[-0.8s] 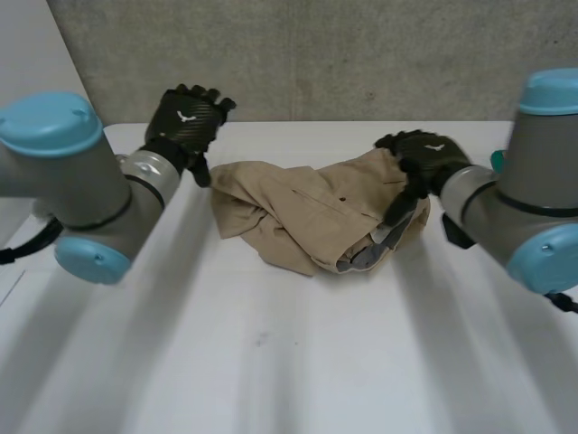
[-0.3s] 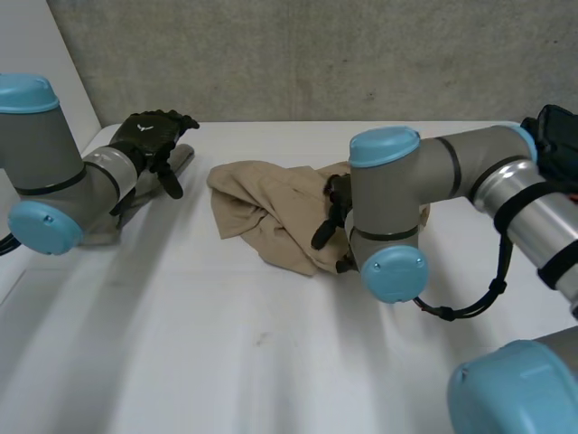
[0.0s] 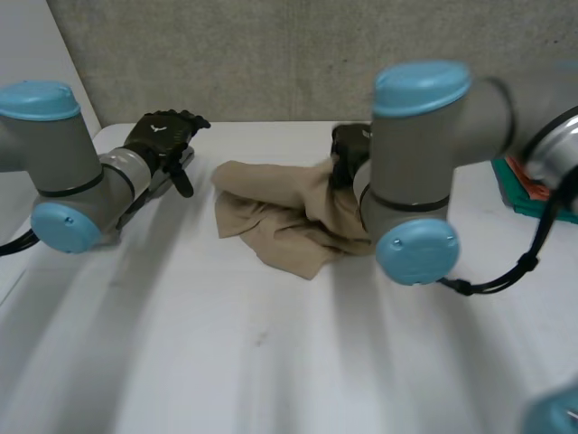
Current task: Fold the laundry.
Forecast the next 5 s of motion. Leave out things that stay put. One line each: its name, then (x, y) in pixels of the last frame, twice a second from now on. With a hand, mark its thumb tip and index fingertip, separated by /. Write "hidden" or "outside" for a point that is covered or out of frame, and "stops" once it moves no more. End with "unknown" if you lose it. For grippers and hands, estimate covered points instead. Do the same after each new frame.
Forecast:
tan shorts: (312, 214) (343, 201) (294, 127) (271, 217) (284, 240) (284, 246) (305, 269) (326, 292) (330, 161) (314, 105) (298, 226)
left robot hand: (188, 194)/(208, 126) (223, 188)/(238, 154) outside (172, 76)/(176, 52) (188, 107)/(195, 20) (185, 363)/(228, 278) (182, 368)/(219, 308) (179, 373)/(211, 338) outside outside (169, 254)/(185, 235)
right robot hand: (336, 185)/(335, 167) (358, 128)/(341, 95) (488, 16)/(474, 0) (371, 108)/(359, 77) (359, 120)/(353, 21) (422, 279)/(359, 222) (454, 318)/(402, 278) (486, 356)/(445, 333) outside outside (438, 247)/(418, 225)

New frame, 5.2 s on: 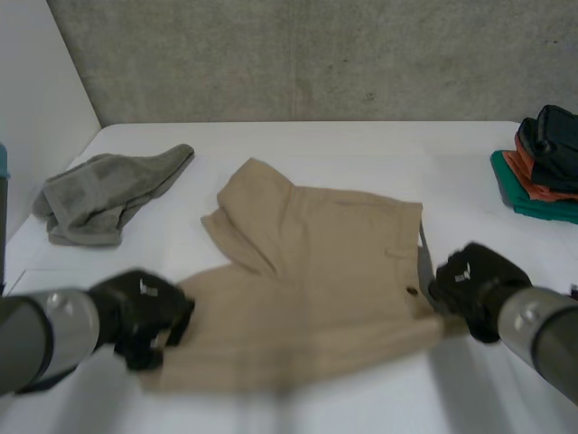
tan shorts: (307, 289) (298, 305) (294, 303) (291, 301) (284, 298) (284, 298) (284, 299) (283, 300) (283, 299) (272, 300) (269, 293)
left robot hand: (152, 364)/(172, 344) (171, 330)/(197, 302) (197, 266)/(217, 239) (188, 260)/(206, 235) (159, 256)/(172, 238) (162, 262)/(180, 228) (181, 262)/(196, 244) (156, 270)/(174, 239) (184, 273)/(198, 252) (147, 282)/(165, 244) (165, 326)/(191, 258)
right robot hand: (473, 331)/(443, 310) (464, 329)/(433, 304) (452, 310)/(428, 284) (448, 317)/(424, 290) (443, 325)/(416, 297) (443, 324)/(415, 294) (442, 326)/(415, 297) (437, 328)/(410, 297) (442, 327)/(414, 297) (432, 325)/(407, 292) (395, 265)/(376, 235)

